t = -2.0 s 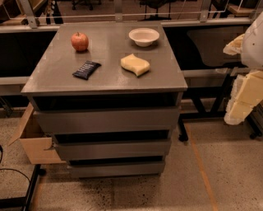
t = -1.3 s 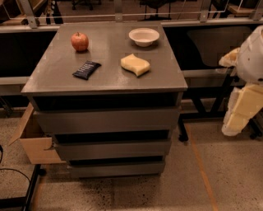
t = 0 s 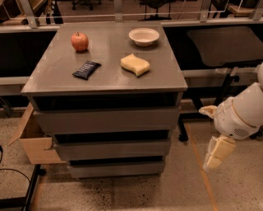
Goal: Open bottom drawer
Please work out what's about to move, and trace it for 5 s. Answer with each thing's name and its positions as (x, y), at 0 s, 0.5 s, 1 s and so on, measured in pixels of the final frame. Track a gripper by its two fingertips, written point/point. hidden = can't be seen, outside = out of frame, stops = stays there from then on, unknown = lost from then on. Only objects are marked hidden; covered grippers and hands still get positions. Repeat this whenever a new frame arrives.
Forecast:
white gripper with yellow fingers: (200, 111)/(207, 169) (183, 119)/(190, 172) (168, 130)/(173, 178) (166, 134)/(171, 181) (161, 142)/(166, 188) (154, 153)/(159, 195) (147, 164)/(152, 202) (146, 164)/(150, 201) (145, 164)/(148, 199) (142, 162)/(143, 197) (139, 160)/(139, 193)

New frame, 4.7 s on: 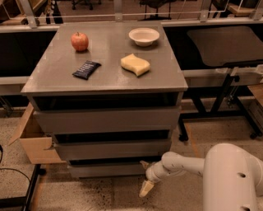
gray drawer: (116, 167) (116, 167) (116, 167) (116, 167) (116, 167) (116, 171) (116, 180) (116, 184) stops
white gripper with yellow fingers: (141, 162)/(141, 196) (138, 159)/(138, 192) (136, 158)/(135, 190) (134, 158)/(133, 187) (132, 159)/(131, 184) (132, 167)/(130, 183) (131, 185)/(131, 194) (131, 193)/(131, 201) (131, 197)/(131, 205) (132, 193)/(134, 207) (132, 190)/(136, 209)

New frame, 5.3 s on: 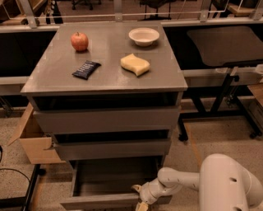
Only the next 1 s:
white gripper with yellow fingers: (132, 188)/(138, 209) (137, 184)/(141, 209) (143, 180)/(146, 209)

